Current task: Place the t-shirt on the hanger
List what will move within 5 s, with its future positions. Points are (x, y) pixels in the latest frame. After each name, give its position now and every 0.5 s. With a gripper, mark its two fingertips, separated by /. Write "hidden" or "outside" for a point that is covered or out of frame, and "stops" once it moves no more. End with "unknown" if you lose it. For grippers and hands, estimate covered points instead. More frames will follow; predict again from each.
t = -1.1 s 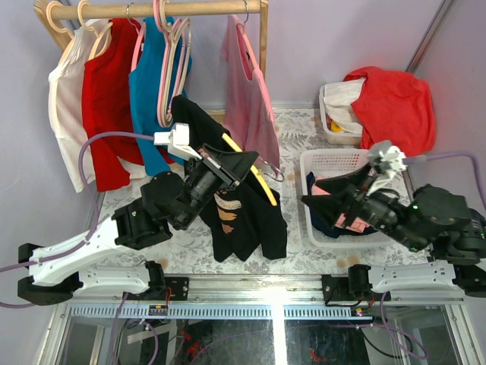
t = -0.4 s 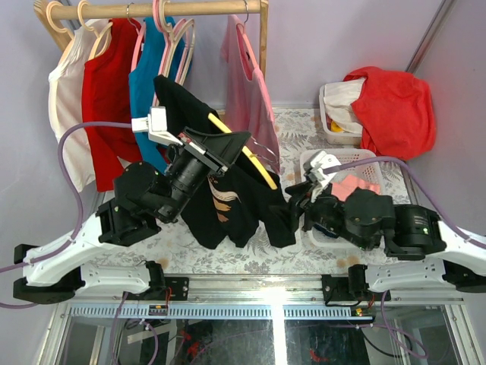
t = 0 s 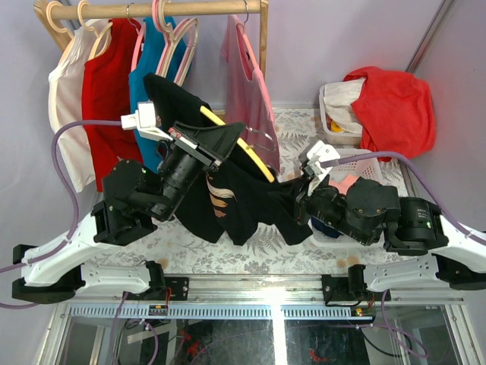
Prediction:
black printed t-shirt: (217, 175) (220, 177) (233, 180) (243, 180) (252, 180) (243, 145) (228, 129) (222, 123) stops
yellow hanger: (226, 137) (229, 128) (247, 117) (257, 113) (265, 112) (254, 72) (228, 58) (221, 55) (226, 54) stops
robot's left gripper: (239, 121)/(239, 121) (222, 92)/(222, 92) (235, 88)/(238, 87) (245, 104)/(258, 102) (220, 122)/(233, 124) (153, 107)/(162, 105) (153, 132)/(165, 130) (134, 140)/(143, 137) (145, 148)/(157, 147) (146, 149)/(158, 147) (151, 149)/(164, 148)
robot's right gripper: (270, 190)/(273, 187) (269, 174)/(270, 172) (293, 165)/(295, 163) (310, 169)/(312, 166) (315, 167)/(317, 165) (292, 123)/(295, 121) (240, 103)/(244, 102) (239, 105)/(243, 104) (239, 92)/(242, 91) (257, 94)/(260, 93) (260, 79)/(263, 78)

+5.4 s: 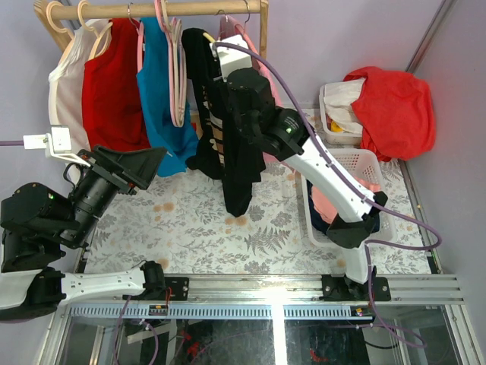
black printed t-shirt: (223, 123) (222, 120) (221, 117) (219, 114) (217, 113) (221, 119) (221, 123) stops
yellow hanger: (225, 55) (223, 52) (222, 49) (221, 45) stops
robot's left gripper: (151, 149)/(165, 148) (149, 149)/(163, 147) (149, 149)/(163, 147) (156, 151)/(171, 149) (161, 153)/(177, 151) (160, 154)/(175, 152) (155, 153)/(172, 151) (184, 155)/(207, 155) (206, 186)/(236, 188) (199, 208)/(224, 207) (196, 211)/(219, 207)
robot's right gripper: (234, 82)/(237, 81) (232, 82)/(235, 81) (237, 74)/(240, 73) (234, 67)/(237, 66) (228, 69)/(231, 68) (221, 77)/(236, 72) (241, 81)/(268, 70) (304, 141)/(334, 127) (296, 210)/(321, 201) (297, 225)/(319, 219) (303, 223)/(324, 221)

